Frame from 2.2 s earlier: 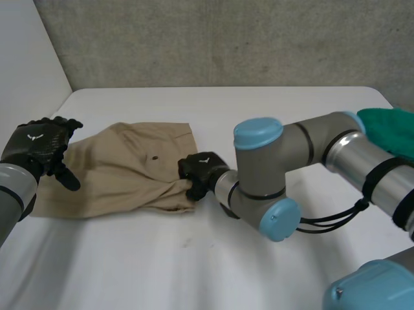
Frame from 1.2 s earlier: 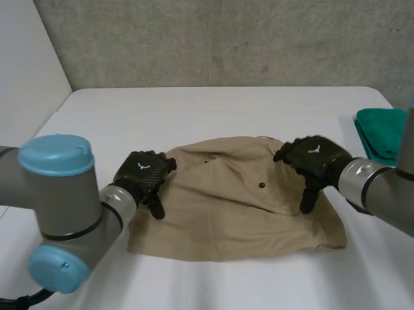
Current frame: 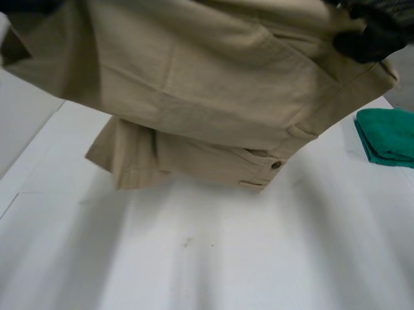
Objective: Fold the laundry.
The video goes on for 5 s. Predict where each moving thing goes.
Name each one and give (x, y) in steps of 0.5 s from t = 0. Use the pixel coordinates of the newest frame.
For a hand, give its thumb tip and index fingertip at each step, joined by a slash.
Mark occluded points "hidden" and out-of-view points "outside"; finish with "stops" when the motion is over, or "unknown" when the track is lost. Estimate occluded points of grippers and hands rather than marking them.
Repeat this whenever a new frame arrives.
khaki shorts: (197, 87) (217, 168) (223, 165) (223, 169) (223, 169) (225, 170) (227, 172) (224, 173) (221, 174) (221, 184) (222, 187)
left robot hand: outside (128, 92)/(131, 68) (156, 159)/(166, 128) (175, 243)/(192, 197) (140, 206)/(147, 178) (147, 230)/(158, 193) (157, 252)/(174, 206) (142, 213)/(154, 179) (127, 174)/(135, 152) (138, 205)/(150, 170) (146, 236)/(161, 197)
right robot hand: (338, 43)/(346, 13) (296, 94)/(279, 68) (298, 150)/(278, 115) (310, 237)/(281, 186) (314, 212)/(300, 185) (315, 209)/(303, 186) (317, 207)/(305, 184) (325, 192)/(310, 170) (332, 176)/(316, 156) (316, 193)/(300, 172) (307, 201)/(292, 180)

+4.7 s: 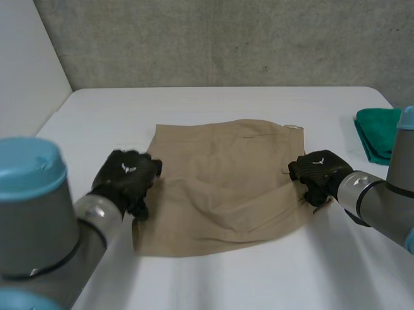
khaki shorts: (221, 187) (222, 187) (223, 186) (218, 169) (227, 183) (232, 172) (235, 167) (235, 167) (235, 167) (236, 167) (276, 174)
left robot hand: (143, 216)/(158, 173) (149, 249)/(163, 213) (148, 245)/(161, 216) (107, 180)/(115, 154) (130, 177)/(137, 155) (152, 151)/(157, 132) (153, 135)/(160, 94) (146, 173)/(155, 123) (148, 182)/(155, 155) (138, 185)/(148, 138) (129, 182)/(139, 125)
right robot hand: (307, 197)/(292, 176) (307, 203)/(292, 182) (307, 206)/(292, 185) (328, 169)/(312, 145) (316, 186)/(300, 163) (300, 164)/(288, 145) (311, 137)/(298, 100) (315, 178)/(297, 131) (309, 200)/(298, 172) (312, 189)/(305, 175) (355, 154)/(340, 137)

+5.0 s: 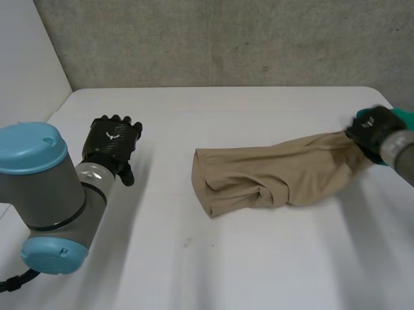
khaki shorts: (278, 174) (234, 170) (232, 178) (231, 187) (230, 188) (230, 187) (230, 187) (228, 187) (223, 184) (250, 172) (307, 146)
left robot hand: (129, 183)/(139, 126) (139, 171)/(146, 113) (185, 183)/(192, 127) (209, 206)/(213, 155) (199, 215)/(206, 164) (191, 167)/(201, 105) (202, 155)/(229, 83) (203, 155)/(230, 82) (202, 154)/(228, 81) (203, 155)/(229, 83) (205, 157)/(230, 86)
right robot hand: (362, 152)/(348, 134) (210, 202)/(185, 185) (236, 189)/(213, 155) (252, 197)/(229, 157) (262, 195)/(241, 149) (292, 152)/(277, 98) (292, 214)/(263, 159) (266, 226)/(236, 176) (258, 211)/(230, 163) (285, 186)/(260, 155) (341, 150)/(318, 128)

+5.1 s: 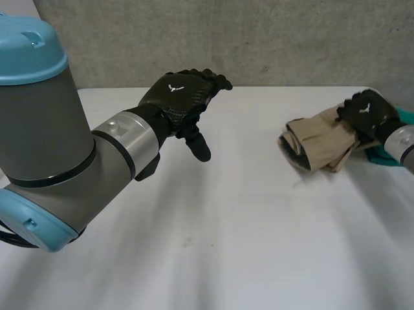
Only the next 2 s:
khaki shorts: (327, 137) (388, 114) (385, 129) stops
left robot hand: (206, 158)/(231, 87) (203, 162)/(226, 93) (204, 165)/(227, 97) (189, 155)/(208, 84) (166, 141)/(179, 69)

